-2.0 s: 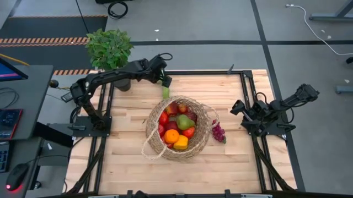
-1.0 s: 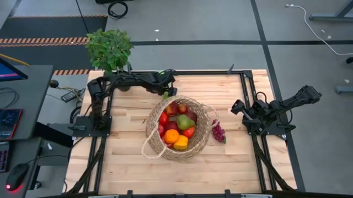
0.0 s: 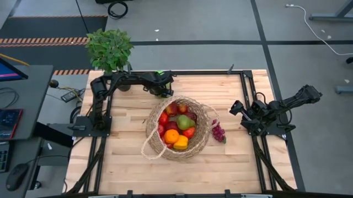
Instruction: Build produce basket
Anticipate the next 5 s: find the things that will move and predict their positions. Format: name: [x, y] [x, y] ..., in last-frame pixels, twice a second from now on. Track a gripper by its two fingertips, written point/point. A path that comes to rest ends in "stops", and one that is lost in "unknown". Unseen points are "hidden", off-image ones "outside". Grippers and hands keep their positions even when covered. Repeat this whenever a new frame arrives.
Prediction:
light green cucumber: [165, 95] [169, 89] [172, 75] [175, 67] [177, 78] [179, 91] [179, 93] [178, 93] [179, 92] [174, 87] [169, 83]
robot's left gripper: [160, 94]/[164, 96] [163, 91]/[167, 93] [170, 76]/[174, 78] [174, 71]/[176, 73] [177, 78]/[178, 83] [179, 83]/[179, 92] [179, 84]/[179, 91] [180, 84]/[179, 91] [179, 83]/[179, 92] [179, 80]/[177, 91] [174, 76]/[171, 87]

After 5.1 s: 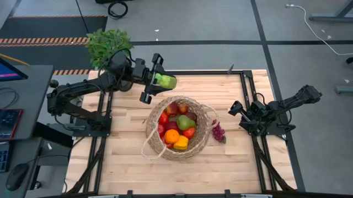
light green cucumber: [168, 82] [166, 78] [168, 81] [170, 85] [174, 107] [182, 117] [184, 122] [188, 128] [194, 134] stops
robot's left gripper: [174, 76]/[171, 87] [173, 63]/[169, 67] [174, 65]/[169, 63] [180, 93]/[179, 98] [180, 111]/[179, 118] [186, 126]/[186, 132] [187, 123]/[188, 131] [180, 129]/[181, 137] [181, 130]/[181, 137] [184, 130]/[184, 137] [187, 105]/[188, 114]

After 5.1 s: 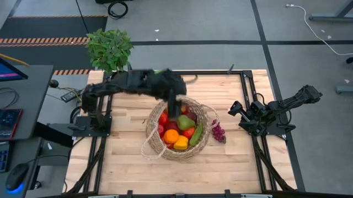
green apple: [159, 76] hidden hidden [160, 77] [159, 77] [159, 77] [159, 77] [158, 76] [172, 73] [189, 64] [201, 67]
robot's left gripper: [186, 94]/[187, 104] [173, 79]/[175, 85] [164, 71]/[166, 75] [156, 67]/[160, 71] [157, 70]/[164, 78] [158, 71]/[166, 80] [158, 73]/[165, 82] [159, 74]/[165, 82] [171, 69]/[177, 77] [186, 57]/[192, 66] [198, 58]/[201, 68]

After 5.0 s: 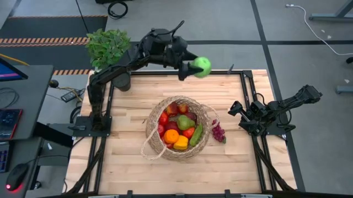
green apple: [201, 67] [191, 78] [186, 74] [186, 91] [180, 109] [176, 123] [179, 126] [186, 127] [194, 134] [190, 138] [189, 138]
robot's left gripper: [198, 58]/[201, 68] [192, 64]/[187, 79] [186, 62]/[180, 75] [188, 78]/[181, 96] [186, 97]/[177, 116] [178, 116]/[179, 129] [181, 116]/[188, 126] [182, 121]/[186, 131] [185, 119]/[189, 130] [171, 82]/[177, 97] [158, 91]/[163, 105]
robot's right gripper: [238, 124]/[228, 113] [238, 124]/[228, 113] [238, 124]/[228, 113] [238, 124]/[228, 113] [238, 124]/[228, 113] [238, 124]/[228, 113] [238, 124]/[228, 113] [238, 124]/[228, 113] [238, 124]/[228, 113] [238, 124]/[228, 113] [248, 116]/[234, 109]

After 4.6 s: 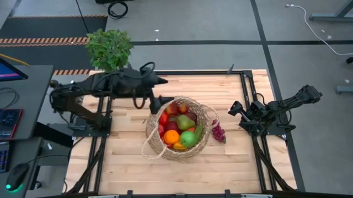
robot's left gripper: [168, 81]/[174, 97] [155, 91]/[158, 104] [137, 88]/[138, 96] [122, 86]/[120, 91] [123, 90]/[121, 94] [132, 98]/[131, 101] [135, 102]/[135, 105] [136, 102]/[138, 107] stops
robot's right gripper: [238, 124]/[228, 113] [254, 109]/[239, 104] [262, 106]/[245, 100] [227, 113]/[221, 107] [225, 128]/[226, 121] [218, 128]/[225, 119] [217, 130]/[224, 124] [215, 131]/[222, 124] [215, 132]/[220, 126] [215, 133]/[219, 129] [221, 129]/[225, 125]

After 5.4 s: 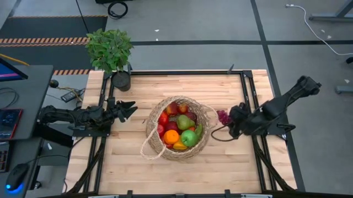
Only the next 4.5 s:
bunch of purple grapes: [226, 119] [229, 97] [212, 99] [191, 108] [178, 117] [175, 129] [170, 128] stops
orange: [171, 136] [171, 136] [171, 136] [171, 136] [171, 136] [169, 136] [162, 136] stops
robot's right gripper: [223, 125]/[226, 119] [226, 105]/[228, 99] [209, 105]/[209, 97] [189, 112]/[189, 105] [179, 126]/[178, 119] [179, 128]/[178, 116] [199, 109]/[197, 96] [226, 105]/[222, 96] [235, 106]/[232, 101] [231, 111]/[230, 109]

